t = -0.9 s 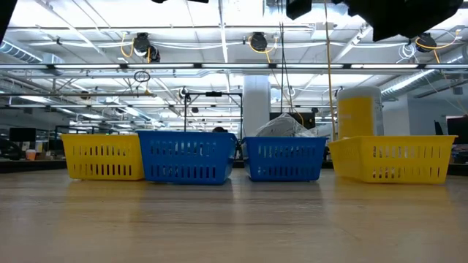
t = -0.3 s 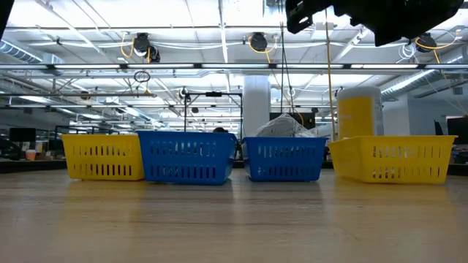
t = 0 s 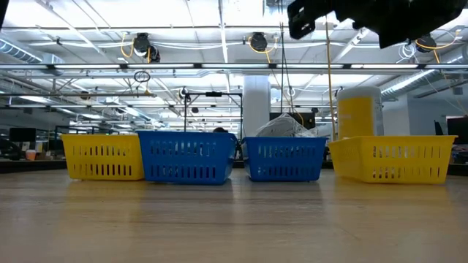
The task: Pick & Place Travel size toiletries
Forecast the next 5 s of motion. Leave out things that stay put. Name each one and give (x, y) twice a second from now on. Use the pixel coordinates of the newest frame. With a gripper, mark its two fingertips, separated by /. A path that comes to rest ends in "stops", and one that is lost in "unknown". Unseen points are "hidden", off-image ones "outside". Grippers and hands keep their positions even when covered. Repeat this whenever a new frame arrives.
small white toiletry tube: hidden hidden hidden (283, 1) (286, 1) (291, 2) (295, 2) (318, 29) (344, 64) (371, 98) (388, 161)
robot's left gripper: outside outside outside outside outside outside outside (275, 2)/outside (259, 30)/(267, 14) stops
robot's right gripper: outside outside outside outside outside outside outside (307, 5)/(304, 9) (347, 59)/(345, 62) (361, 95)/(360, 97) (369, 112)/(360, 120)

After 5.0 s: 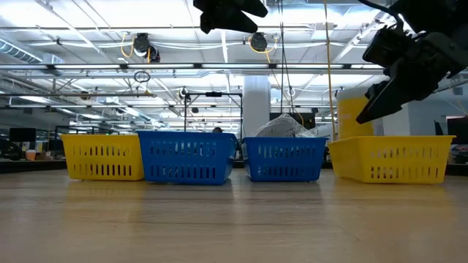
robot's left gripper: (257, 31)/(265, 16) (247, 44)/(254, 31) (204, 38)/(209, 26) (150, 57)/(146, 39) (129, 83)/(125, 68) (129, 85)/(124, 72) stops
robot's right gripper: (369, 112)/(360, 120) (360, 77)/(347, 92) (371, 67)/(359, 78) (378, 39)/(368, 47) (381, 55)/(371, 62) (381, 56)/(371, 63) (380, 49)/(371, 56) (382, 21)/(374, 29) stops

